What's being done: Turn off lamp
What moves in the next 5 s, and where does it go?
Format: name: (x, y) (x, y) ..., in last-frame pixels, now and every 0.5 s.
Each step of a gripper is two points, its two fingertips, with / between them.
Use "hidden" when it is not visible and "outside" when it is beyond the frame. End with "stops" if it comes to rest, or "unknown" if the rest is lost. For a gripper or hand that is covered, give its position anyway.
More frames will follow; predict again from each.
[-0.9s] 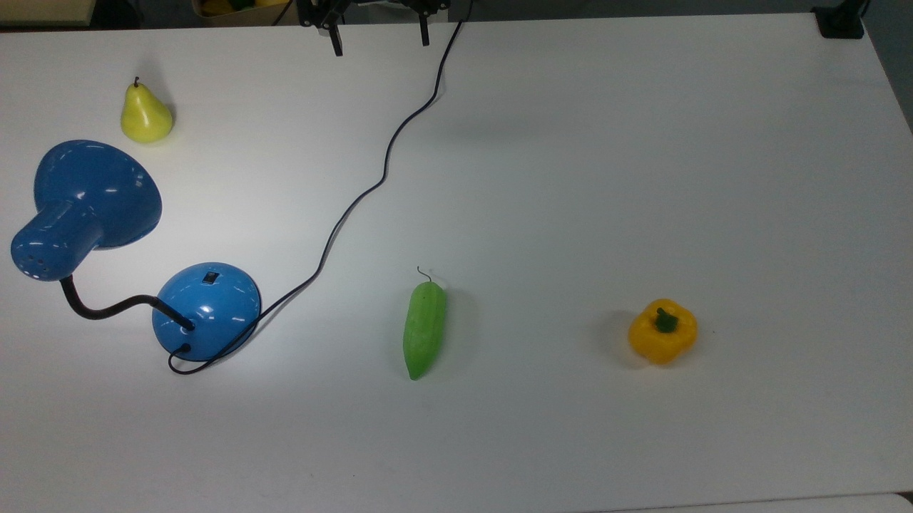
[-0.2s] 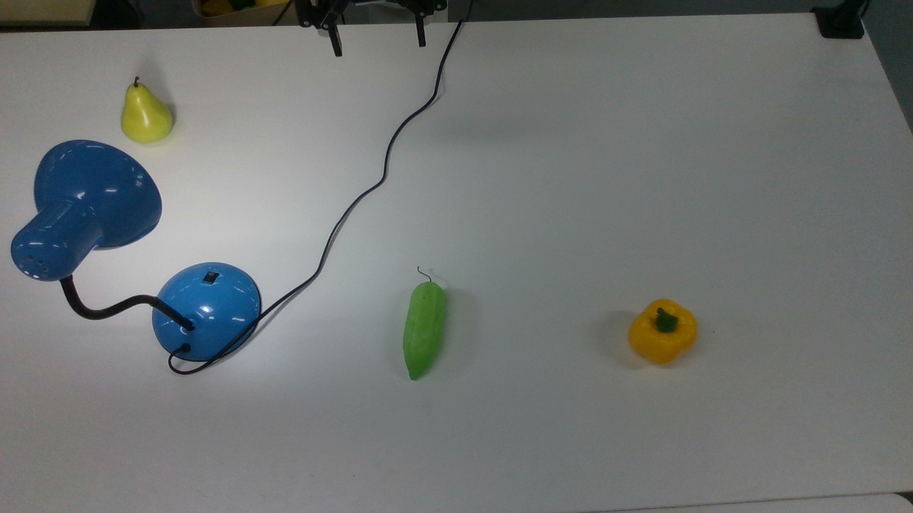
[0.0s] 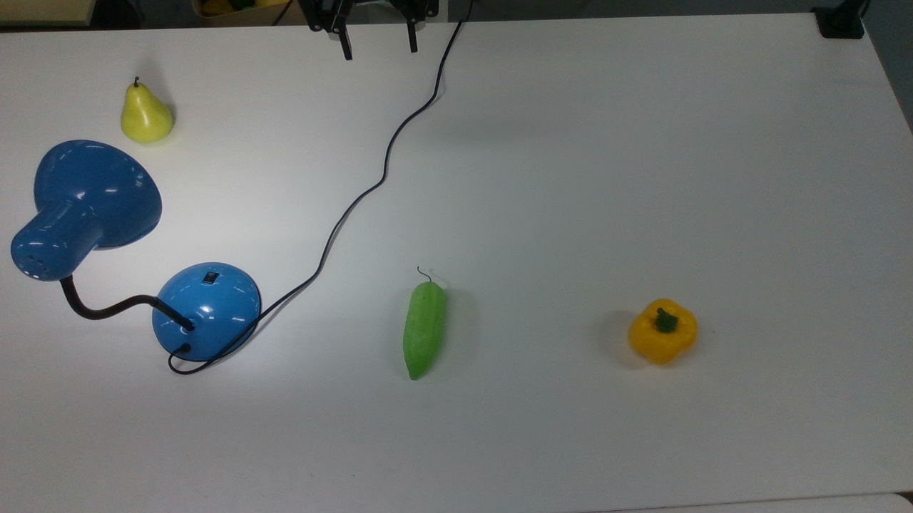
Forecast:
gripper: (351, 54)/(410, 47) (369, 56)/(394, 53) (378, 56)/(385, 54) (381, 55)/(382, 55) (381, 59)/(382, 59) (368, 80)/(369, 80) (339, 119)/(339, 119) (299, 161)/(300, 162) (258, 203)/(258, 203) (235, 230)/(236, 230) (214, 253)/(215, 254)

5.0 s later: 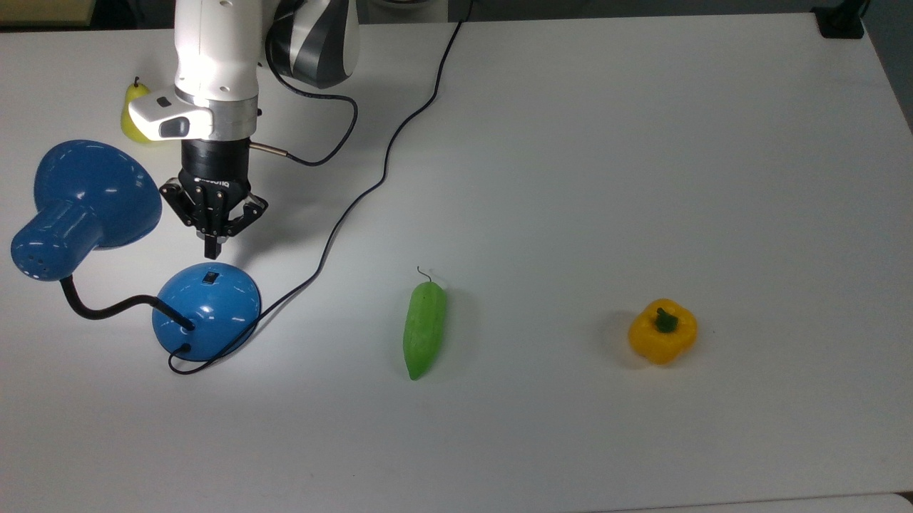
gripper: (212, 256)/(213, 256) (204, 275)/(205, 275) (204, 278)/(205, 278) (207, 279)/(207, 279) (208, 279)/(209, 279) (209, 276)/(210, 277) (221, 236)/(222, 236) (238, 141)/(243, 142) (242, 38)/(298, 44) outside (354, 7)/(432, 10)

